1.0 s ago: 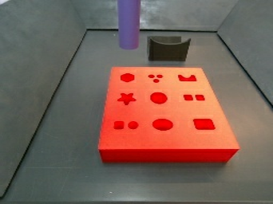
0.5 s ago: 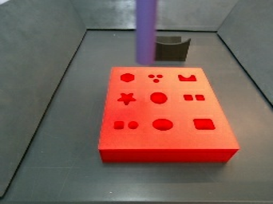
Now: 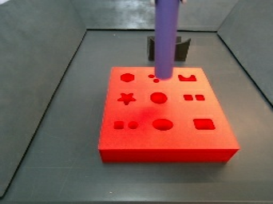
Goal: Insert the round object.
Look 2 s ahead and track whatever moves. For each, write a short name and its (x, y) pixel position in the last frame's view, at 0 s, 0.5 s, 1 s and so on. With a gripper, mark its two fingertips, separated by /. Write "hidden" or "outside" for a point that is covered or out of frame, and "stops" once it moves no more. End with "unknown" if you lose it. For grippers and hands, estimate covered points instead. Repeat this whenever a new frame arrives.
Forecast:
purple cylinder: (166, 37) (160, 58) (160, 63) (158, 73) (158, 84)
robot gripper: outside (150, 42)/(174, 41) (150, 47)/(174, 46) (149, 57)/(171, 57) (149, 70)/(171, 70)

